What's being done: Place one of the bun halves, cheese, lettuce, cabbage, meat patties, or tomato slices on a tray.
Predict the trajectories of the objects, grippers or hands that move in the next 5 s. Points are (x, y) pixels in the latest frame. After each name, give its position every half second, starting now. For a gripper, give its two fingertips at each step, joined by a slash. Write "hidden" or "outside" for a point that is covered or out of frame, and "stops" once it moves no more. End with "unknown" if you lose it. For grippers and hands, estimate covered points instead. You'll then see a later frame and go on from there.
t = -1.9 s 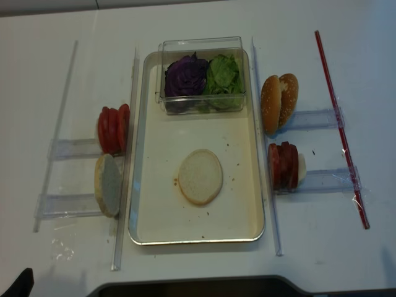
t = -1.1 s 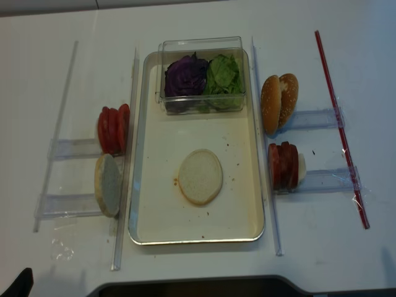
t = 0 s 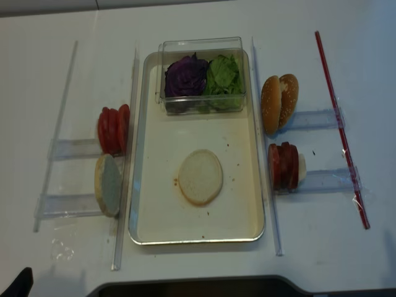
right gripper: outside outside outside outside (317, 62)/(347, 51) (259, 42)/(295, 31) (224, 35)/(260, 25) (214, 49)/(245, 40) (210, 66)/(239, 56) (209, 71)/(235, 61) (212, 79)/(235, 71)

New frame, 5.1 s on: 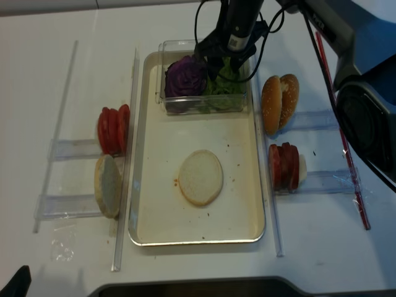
green lettuce leaf: (224, 73) (225, 75) (225, 75) (225, 75) (225, 75) (226, 77) (226, 78) (225, 76) (225, 56) (224, 66) (222, 82)
right gripper: (212, 80)/(235, 72) (214, 83)/(236, 76) (218, 82)/(235, 77) (223, 81)/(230, 78) (220, 83)/(233, 78) (220, 85)/(233, 80) (223, 84)/(229, 82) (224, 81)/(229, 79) (225, 61)/(229, 59) (223, 71)/(227, 69) (221, 88)/(225, 86)

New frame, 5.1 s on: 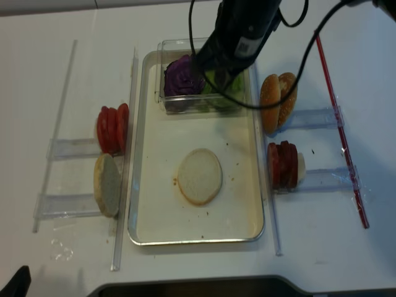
green lettuce leaf: (222, 85) (211, 151) (207, 166) (206, 168) (204, 166) (203, 167) (204, 168) (204, 170) stops
right gripper: (220, 90)/(225, 88) (209, 154)/(214, 153) (205, 171)/(209, 169) (203, 173)/(207, 171) (201, 172)/(205, 170) (201, 172)/(205, 170) (201, 173)/(206, 171) (200, 173)/(208, 168) (191, 170)/(213, 154) (185, 125)/(210, 103) (190, 97)/(215, 73)

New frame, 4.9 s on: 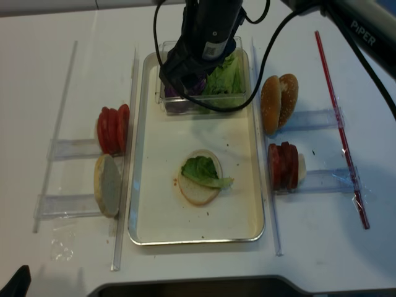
right gripper: (189, 98)/(214, 74) (195, 91)/(220, 67) (249, 50)/(278, 36) (336, 108)/(371, 102) outside outside outside outside outside outside outside

